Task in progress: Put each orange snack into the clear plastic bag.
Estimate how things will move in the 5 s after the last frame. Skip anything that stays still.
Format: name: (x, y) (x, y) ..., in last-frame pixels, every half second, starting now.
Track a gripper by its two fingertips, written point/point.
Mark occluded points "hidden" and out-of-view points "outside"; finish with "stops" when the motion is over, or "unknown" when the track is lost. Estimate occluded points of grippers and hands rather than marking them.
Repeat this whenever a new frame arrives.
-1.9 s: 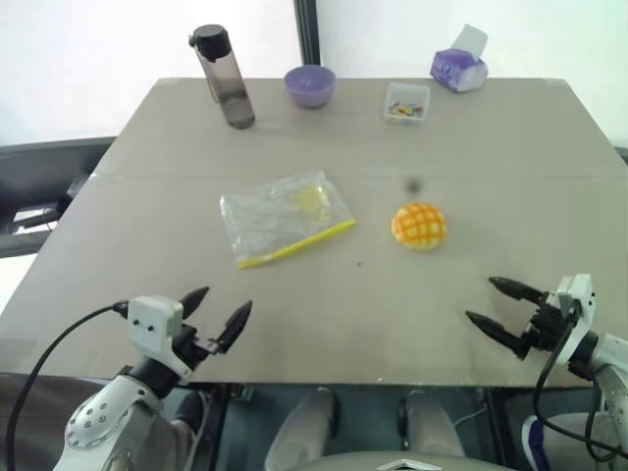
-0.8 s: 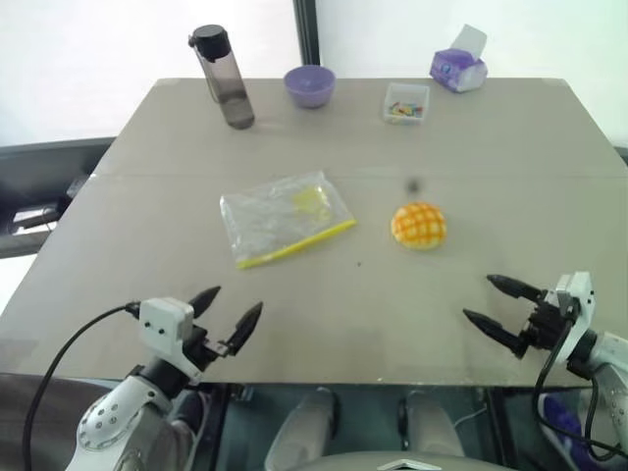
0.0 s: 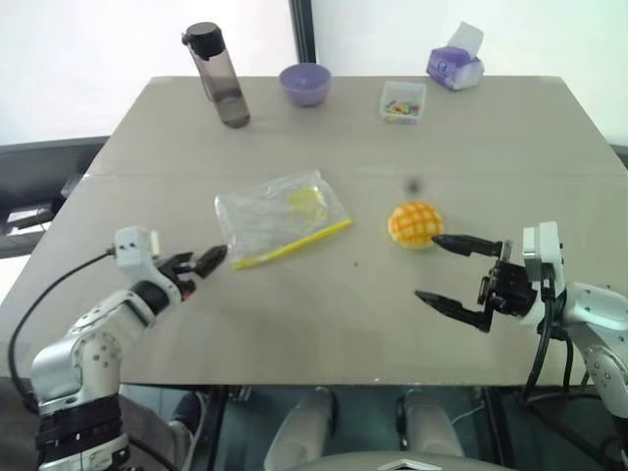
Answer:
clear plastic bag with yellow zipper: (286, 219) (286, 219) (313, 214) (321, 228) (316, 242) (308, 257) (319, 228) (350, 198) (334, 186) (328, 183) (329, 181)
round orange snack bun: (419, 226) (419, 226) (419, 226) (413, 224) (406, 223) (398, 222) (395, 221) stops
left gripper: (192, 253)/(227, 246) (238, 234)/(257, 227) (270, 236)/(283, 232) (290, 256)/(301, 251) (292, 275)/(302, 271) (289, 293)/(297, 290) (282, 261)/(291, 261) (273, 226)/(286, 229) (289, 189)/(306, 203) (297, 190)/(310, 201) (305, 203)/(310, 206)
right gripper: (431, 238)/(414, 292) (412, 229)/(395, 287) (411, 217)/(391, 276) (396, 225)/(377, 278) (376, 229)/(368, 263) (355, 232)/(361, 244) (363, 205)/(366, 212) (378, 160)/(378, 167) (361, 167)/(358, 173) (350, 170)/(347, 175) (349, 171)/(346, 176)

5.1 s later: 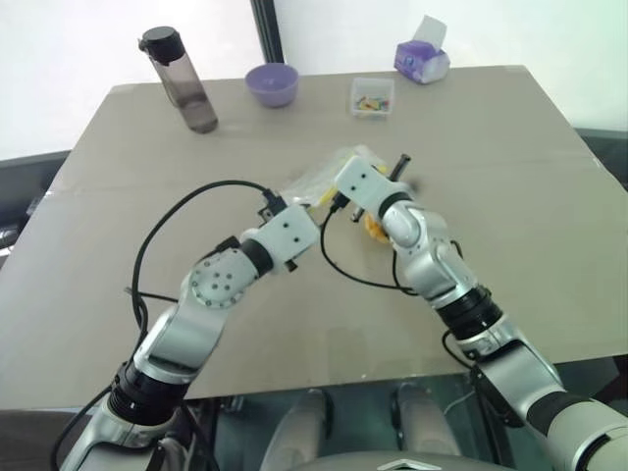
right gripper: (348, 172)/(345, 177) (350, 170)/(347, 175) (353, 169)/(349, 174) (363, 172)/(359, 177) (375, 182)/(371, 187) (345, 192)/(341, 196) (330, 193)/(327, 197) (333, 200)/(330, 203) (332, 208)/(329, 211) (337, 200)/(334, 204) (333, 204)/(330, 207)

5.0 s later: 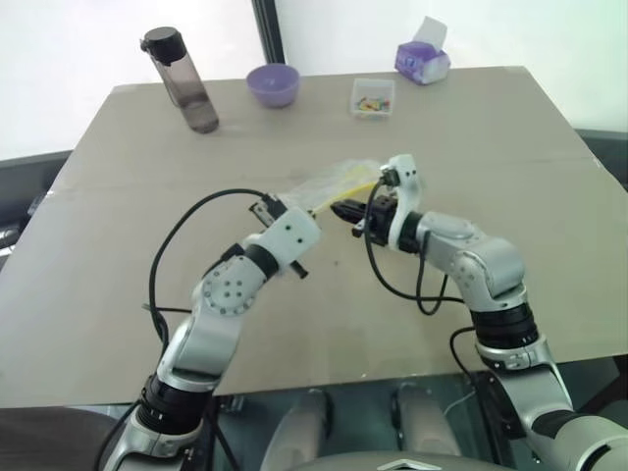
round orange snack bun: (391, 221) (391, 221) (391, 221) (391, 221) (391, 221) (391, 221) (391, 221) (391, 219) (418, 198) (387, 204) (367, 206)
left gripper: (311, 211)/(314, 214) (314, 213)/(317, 216) (320, 218)/(323, 221) (332, 220)/(335, 223) (334, 215)/(337, 218) (324, 206)/(327, 209) (321, 208)/(324, 211) (317, 209)/(320, 212) (318, 209)/(321, 212) (322, 210)/(325, 213) (330, 214)/(333, 217)
right gripper: (333, 204)/(330, 207) (334, 201)/(331, 204) (345, 198)/(342, 202) (349, 181)/(342, 192) (365, 176)/(347, 211) (401, 191)/(376, 231) (416, 203)/(385, 219) (404, 216)/(392, 223) (430, 197)/(422, 203) (402, 202)/(392, 209) (384, 206)/(376, 213)

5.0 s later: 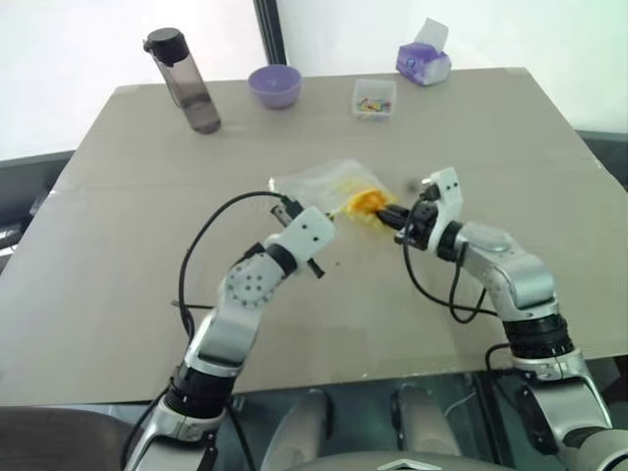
clear plastic bag with yellow zipper: (334, 190) (334, 198) (335, 204) (337, 200) (335, 199) (338, 196) (373, 173) (369, 184) (367, 184) (365, 189) (364, 192)
round orange snack bun: (367, 206) (354, 196) (357, 198) (359, 202) (358, 202) (361, 197) (390, 171) (371, 191) (368, 191) (365, 195) (363, 197)
left gripper: (330, 214)/(333, 217) (342, 224)/(345, 228) (348, 228)/(352, 232) (337, 215)/(341, 219) (327, 213)/(332, 217) (322, 208)/(327, 212) (327, 178)/(332, 182) (320, 178)/(325, 182) (324, 179)/(327, 184) stops
right gripper: (384, 206)/(376, 213) (368, 196)/(362, 202) (376, 185)/(357, 206) (420, 204)/(396, 234) (408, 184)/(390, 211) (399, 181)/(396, 188) (432, 134)/(431, 142) (446, 150)/(432, 188) (344, 157)/(339, 203) (337, 167)/(335, 196) (331, 176)/(331, 189)

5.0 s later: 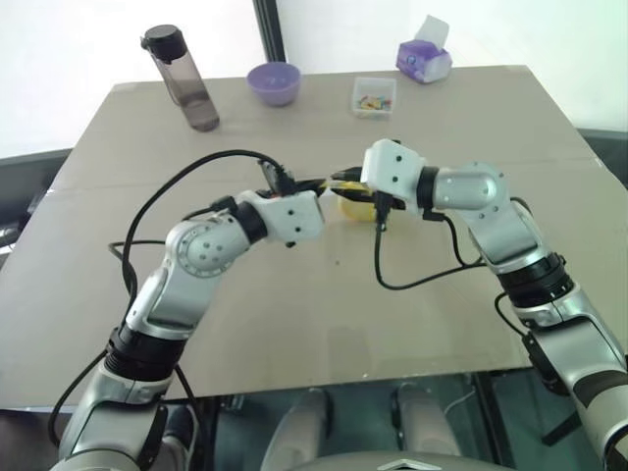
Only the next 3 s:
clear plastic bag with yellow zipper: (364, 192) (364, 193) (363, 194) (359, 194) (354, 168) (346, 162) (344, 214)
round orange snack bun: (363, 197) (364, 198) (363, 198) (360, 199) (354, 172) (351, 163) (357, 208)
left gripper: (325, 180)/(326, 185) (327, 179)/(328, 185) (324, 182)/(325, 187) (312, 183)/(312, 190) (300, 149)/(302, 156) (291, 153)/(299, 165) (292, 236)/(307, 259)
right gripper: (331, 176)/(331, 189) (332, 178)/(332, 187) (336, 179)/(336, 187) (378, 173)/(378, 180) (407, 138)/(406, 146) (420, 142)/(415, 157) (431, 221)/(424, 247)

